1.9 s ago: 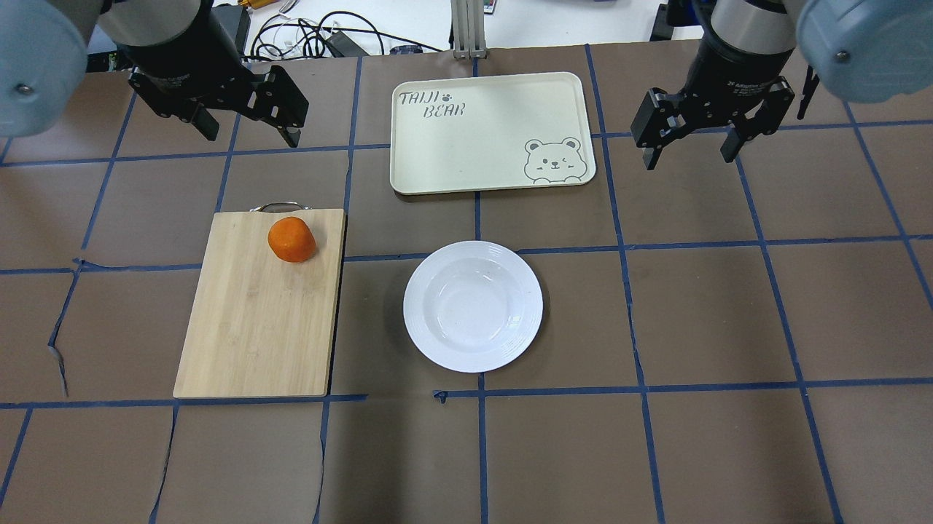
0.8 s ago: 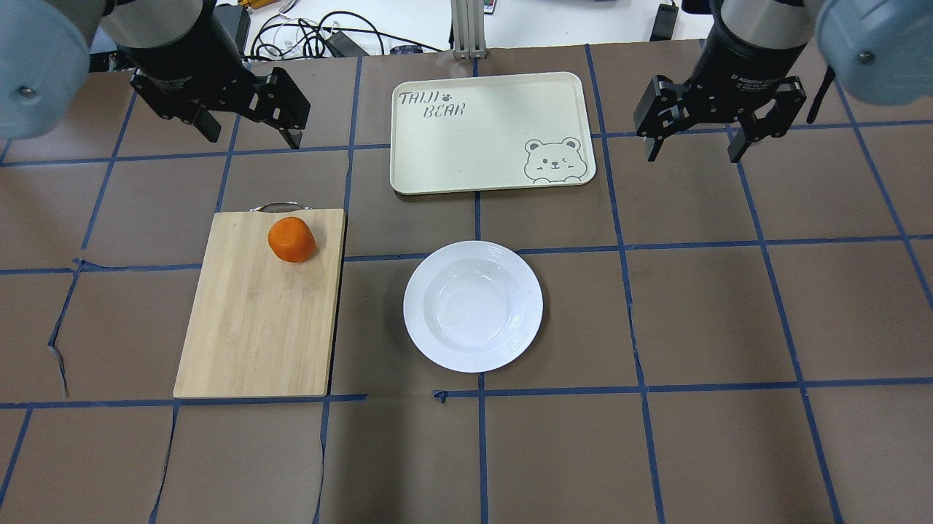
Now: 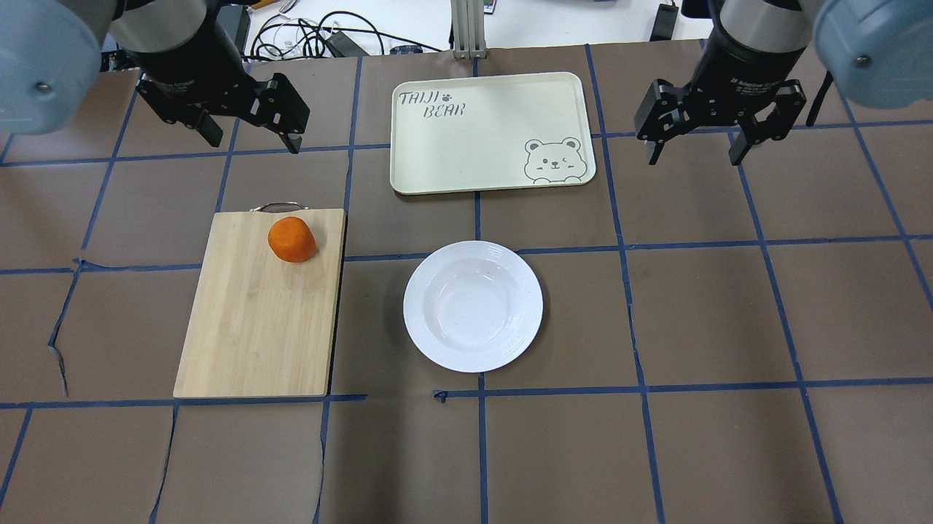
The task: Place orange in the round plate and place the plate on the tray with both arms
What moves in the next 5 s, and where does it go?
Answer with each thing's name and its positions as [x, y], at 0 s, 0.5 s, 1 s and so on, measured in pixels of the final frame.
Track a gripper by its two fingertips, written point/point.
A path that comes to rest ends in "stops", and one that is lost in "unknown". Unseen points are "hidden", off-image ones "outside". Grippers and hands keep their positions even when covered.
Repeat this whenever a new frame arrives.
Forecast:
orange: [292, 240] [292, 240] [292, 240] [296, 239] [341, 247] [426, 278] [466, 302] stops
robot's left gripper: [225, 145]/[295, 150] [244, 186]/[302, 187] [262, 222]/[314, 224] [273, 238]/[312, 240] [313, 238]/[353, 238] [415, 278]/[459, 273] [446, 302]/[491, 294] [411, 244]/[467, 231] [353, 185]/[424, 166] [314, 170]/[392, 151] [261, 178]/[340, 161]
robot's right gripper: [653, 162]/[728, 163] [651, 164]/[726, 166] [652, 162]/[727, 164] [654, 160]/[728, 162] [654, 161]/[728, 163] [655, 161]/[730, 163] [651, 163]/[725, 166] [649, 170]/[721, 173] [628, 183]/[692, 188] [582, 219]/[636, 228] [537, 258]/[584, 266]

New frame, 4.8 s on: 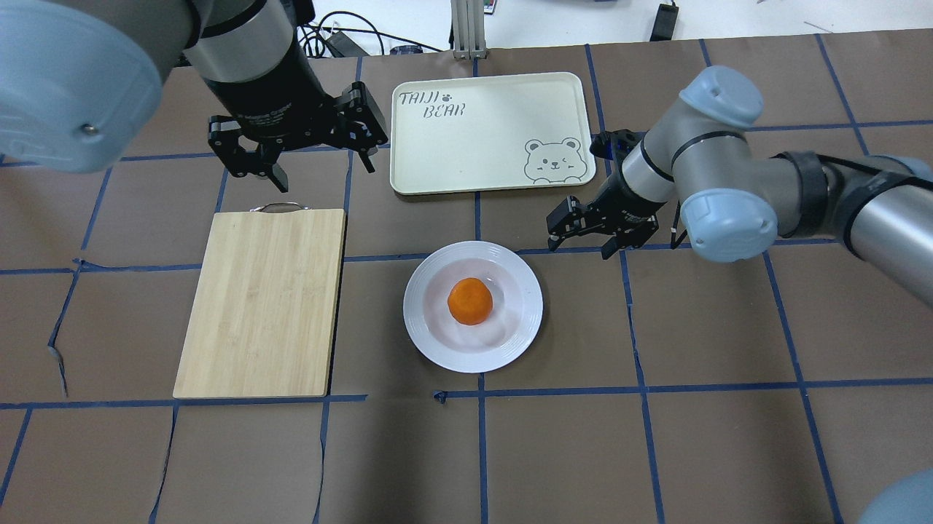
orange: [469, 301] [469, 301] [469, 301] [469, 301] [469, 298] [465, 277] [461, 257] [459, 216] [466, 152] [472, 110] [473, 106]
white round plate: [472, 306] [472, 306] [472, 306] [472, 306] [472, 303] [470, 286] [469, 269] [467, 229] [473, 163] [478, 119] [478, 115]
robot's left gripper: [286, 182]/[365, 163] [226, 164]/[303, 161] [206, 163]/[284, 158] [171, 176]/[251, 163] [166, 178]/[247, 165] [163, 181]/[245, 167] [159, 173]/[242, 164] [190, 169]/[271, 162] stops
robot's right gripper: [554, 243]/[603, 252] [505, 275]/[549, 281] [491, 284]/[533, 287] [493, 286]/[528, 289] [498, 283]/[524, 286] [504, 284]/[514, 285] [508, 270]/[512, 271] [502, 226]/[505, 226] [516, 151]/[519, 152] [515, 111]/[517, 112] [513, 108]/[515, 109]

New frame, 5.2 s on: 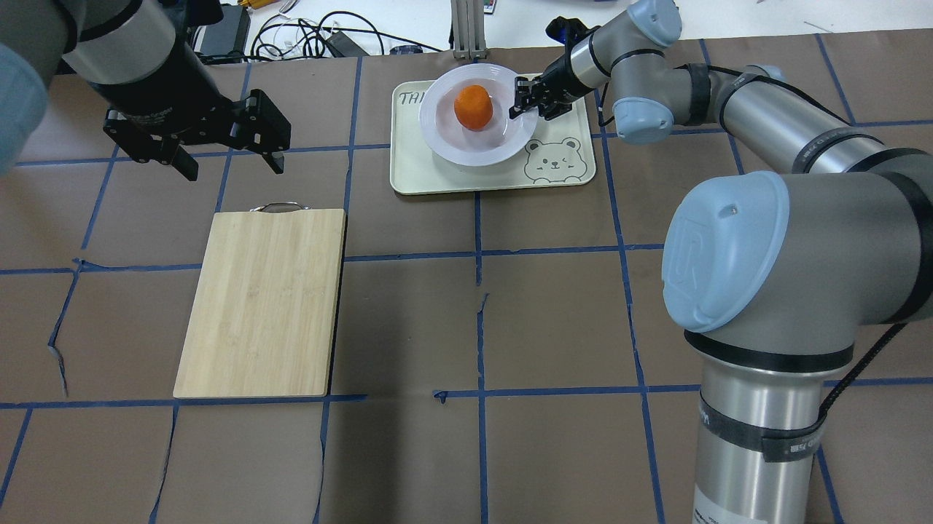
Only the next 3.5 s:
robot's right gripper: [513, 112]/[515, 113] [516, 116]/[519, 117] [522, 99]/[555, 109] [565, 86]/[615, 97] [616, 109]/[684, 118] [646, 116]/[723, 121] [654, 119]/[734, 121] [652, 107]/[733, 110]

